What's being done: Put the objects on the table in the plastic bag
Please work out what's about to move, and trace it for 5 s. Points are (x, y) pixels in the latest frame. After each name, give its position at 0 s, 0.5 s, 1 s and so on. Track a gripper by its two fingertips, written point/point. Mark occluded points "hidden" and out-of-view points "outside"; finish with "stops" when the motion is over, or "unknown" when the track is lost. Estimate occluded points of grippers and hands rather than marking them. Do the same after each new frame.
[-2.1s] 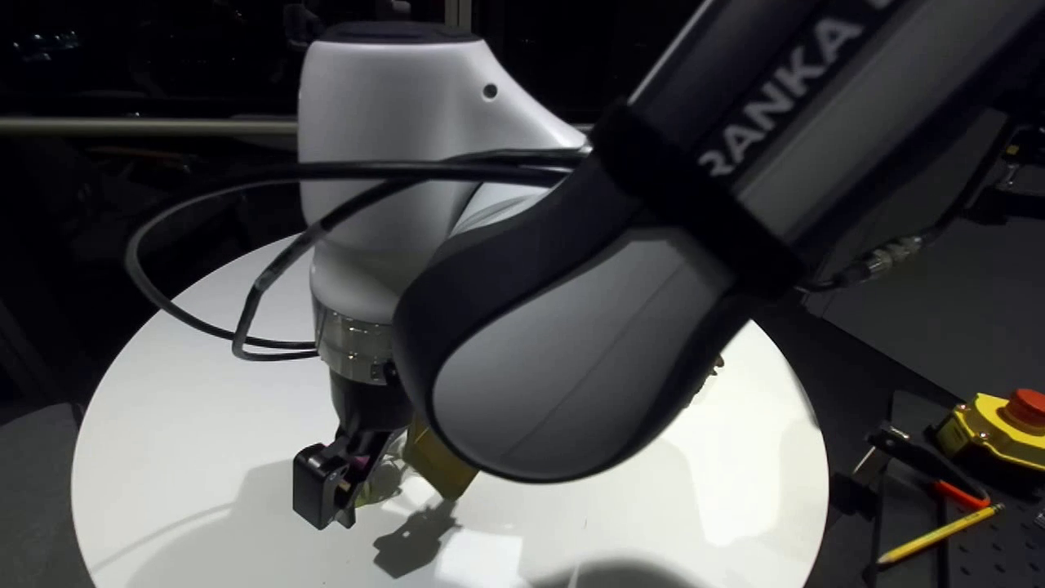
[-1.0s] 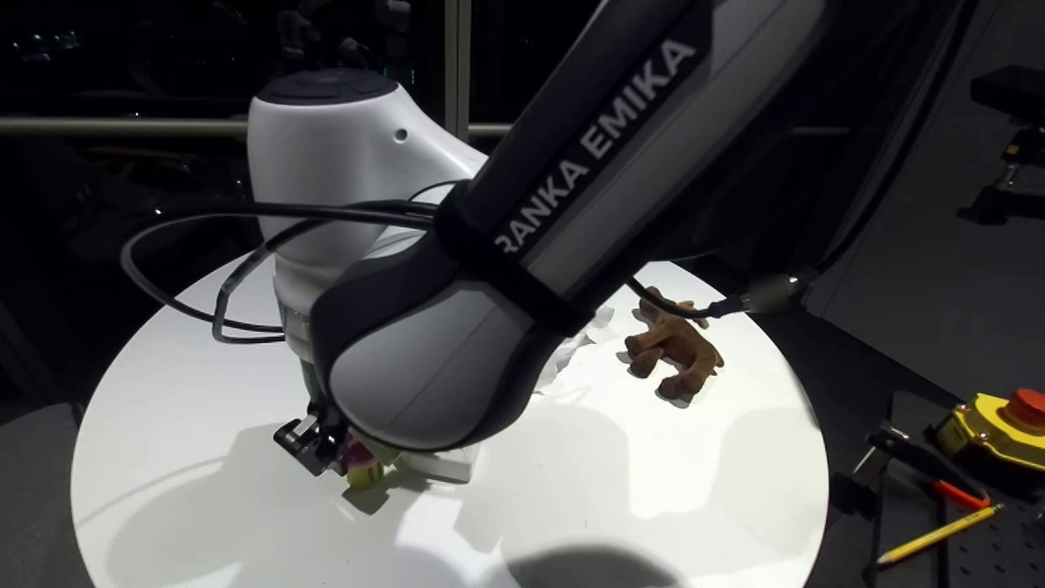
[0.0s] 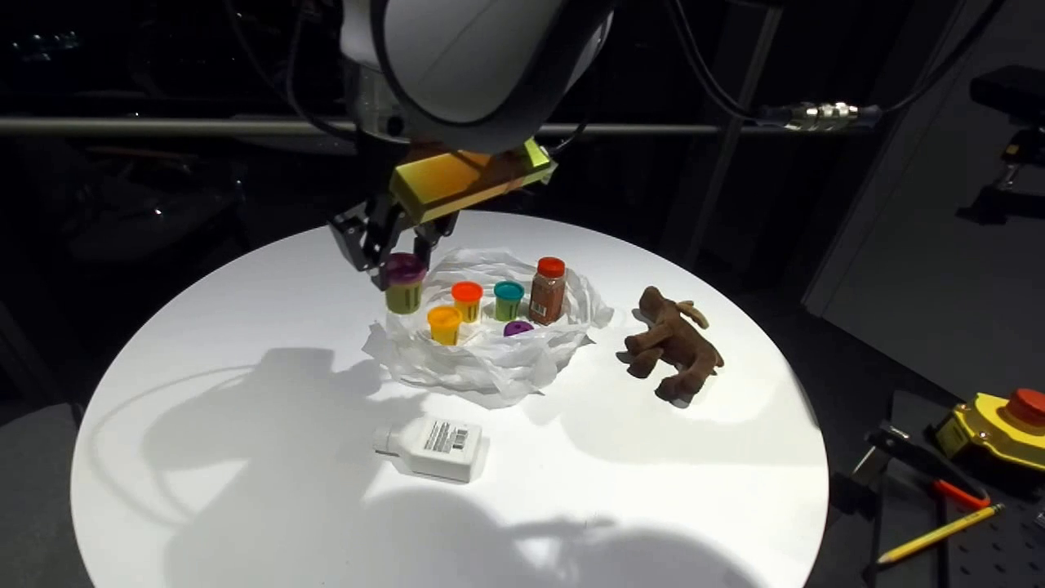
yellow tub with purple lid: (403, 284) (471, 305) (484, 311) (483, 314) (485, 317) (486, 317) hidden hidden hidden hidden hidden
gripper: (419, 267)/(382, 284) (496, 287)/(466, 299) (502, 304)/(472, 312) (498, 303)/(469, 310) (498, 282)/(448, 291) (470, 292)/(411, 312) (455, 388)/(401, 439) (438, 406)/(390, 466) (426, 395)/(382, 456) (414, 403)/(382, 451) (415, 411)/(400, 434)

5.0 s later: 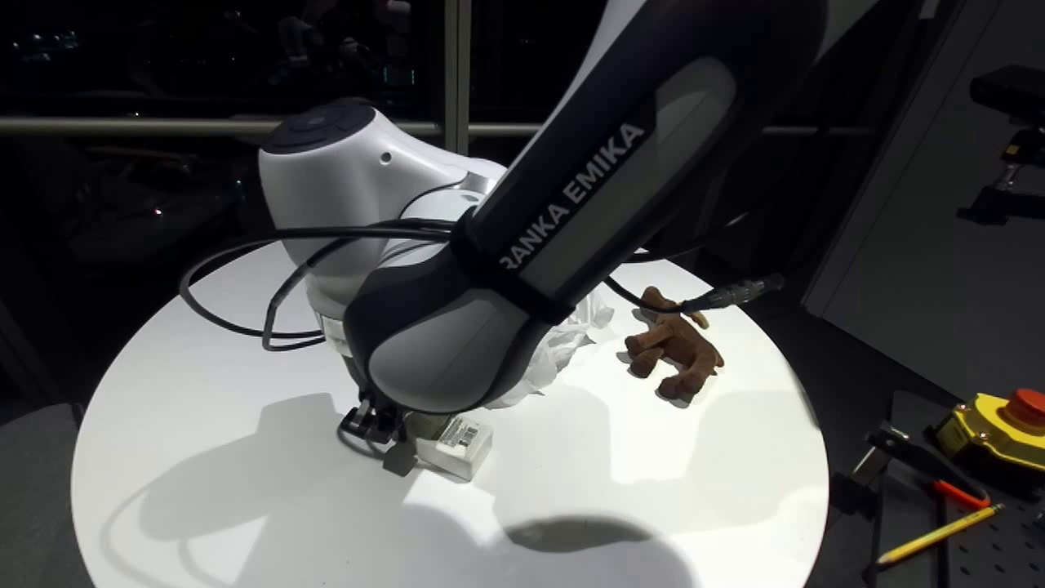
yellow tub with purple lid: hidden hidden (487, 317) (487, 317) (487, 317) (490, 318) hidden hidden hidden (508, 315) (508, 315)
white bottle with barcode label: (444, 441) (454, 383) (467, 295) (474, 244) (482, 273) (480, 302) (476, 312) (474, 318) (471, 324) (467, 334) (467, 335)
yellow tub with light orange lid: hidden hidden (444, 325) (444, 325) (444, 325) (444, 325) (443, 325) (441, 324) (436, 322) (410, 319) (408, 319)
gripper: (415, 411)/(400, 434) (428, 359)/(410, 378) (450, 250)/(427, 257) (468, 206)/(445, 205) (477, 238)/(456, 237) (482, 266)/(461, 268) (460, 271)/(439, 273) (457, 258)/(436, 261) (463, 267)/(424, 274) (462, 253)/(402, 256) (582, 249)/(527, 259)

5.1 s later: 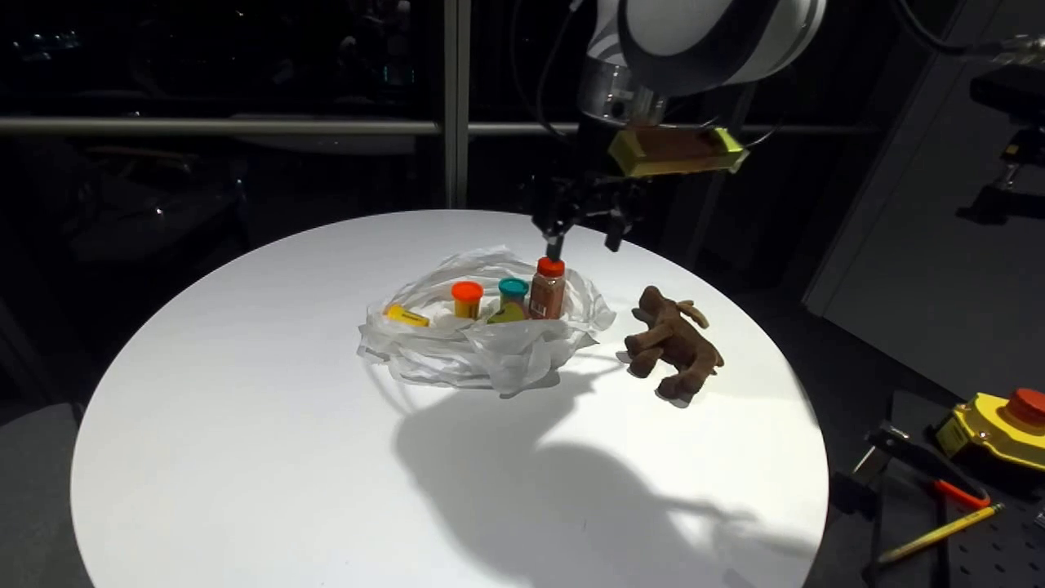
brown plush moose: (673, 345) (673, 345) (673, 345) (673, 345) (673, 345) (672, 345) (671, 335) (670, 252) (601, 180) (566, 200) (531, 219)
gripper: (605, 248)/(551, 259) (704, 272)/(652, 286) (705, 296)/(650, 303) (710, 310)/(654, 314) (704, 316)/(648, 317) (693, 326)/(653, 327) (675, 316)/(664, 315) (678, 235)/(671, 234) (599, 156)/(592, 156) (510, 129)/(503, 131) (496, 200)/(490, 202)

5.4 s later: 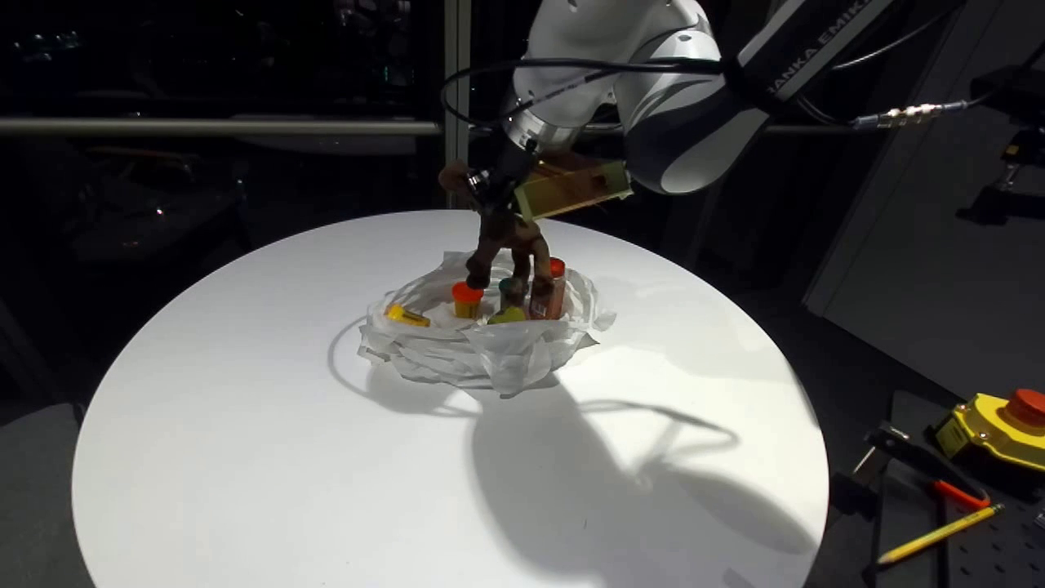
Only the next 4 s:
brown plush moose: (503, 235) (506, 260) (514, 296) (518, 315) (510, 314) (505, 311) stops
gripper: (496, 210)/(489, 212) (493, 237)/(487, 239) (511, 288)/(504, 290) (516, 307)/(510, 310) (502, 303)/(495, 306) (510, 282)/(483, 298) (543, 248)/(490, 268) (640, 328)/(587, 355) (718, 289)/(658, 306)

